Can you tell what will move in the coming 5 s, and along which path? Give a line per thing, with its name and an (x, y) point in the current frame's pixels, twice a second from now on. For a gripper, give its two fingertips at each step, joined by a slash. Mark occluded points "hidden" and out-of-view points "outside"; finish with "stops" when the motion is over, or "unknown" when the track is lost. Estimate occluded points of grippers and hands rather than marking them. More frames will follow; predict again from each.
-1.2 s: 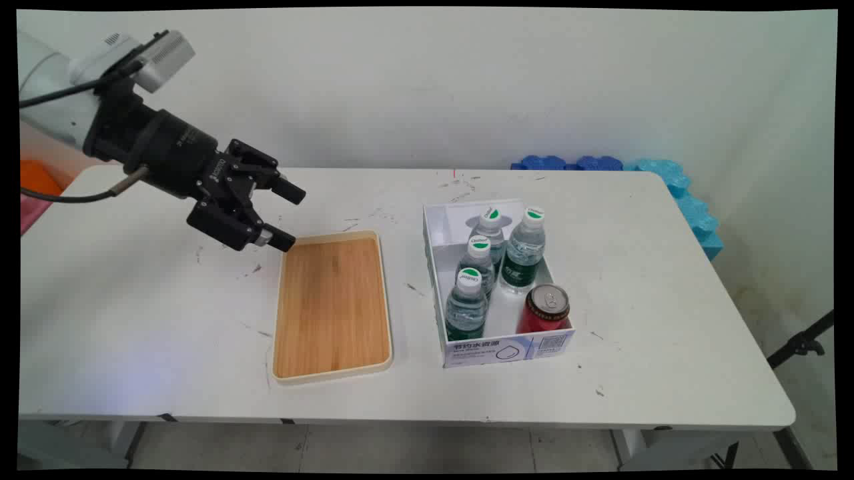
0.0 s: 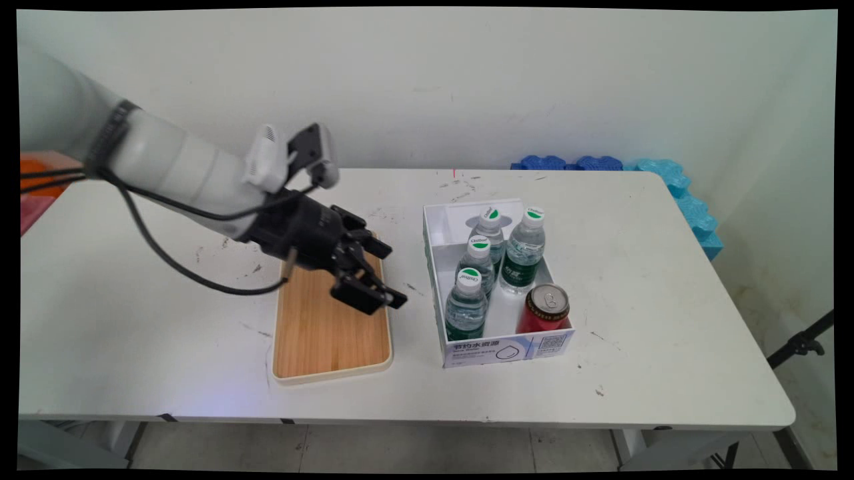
water bottle with green label: (466, 316) (466, 316) (466, 316) (466, 315) (466, 315) (468, 307) (466, 303) (458, 282) (448, 257) (386, 242) (332, 257)
black robot gripper: (403, 301)/(388, 251) (437, 312)/(417, 264) (460, 321)/(437, 274) (473, 325)/(451, 279) (483, 325)/(462, 283) (487, 318)/(472, 288) (485, 315)/(470, 285) (477, 292)/(462, 261) (468, 267)/(454, 235) (403, 255)/(394, 221) (342, 272)/(336, 235)

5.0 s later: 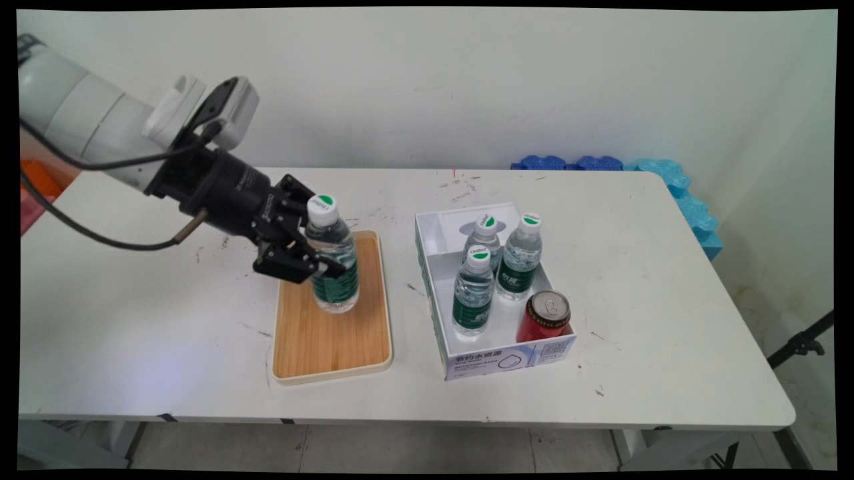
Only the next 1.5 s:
water bottle with green label: (332, 257) (337, 270) (341, 283) (344, 292)
black robot gripper: (342, 272)/(336, 235) (347, 285)/(341, 246) (352, 298)/(345, 258) (355, 307)/(348, 265)

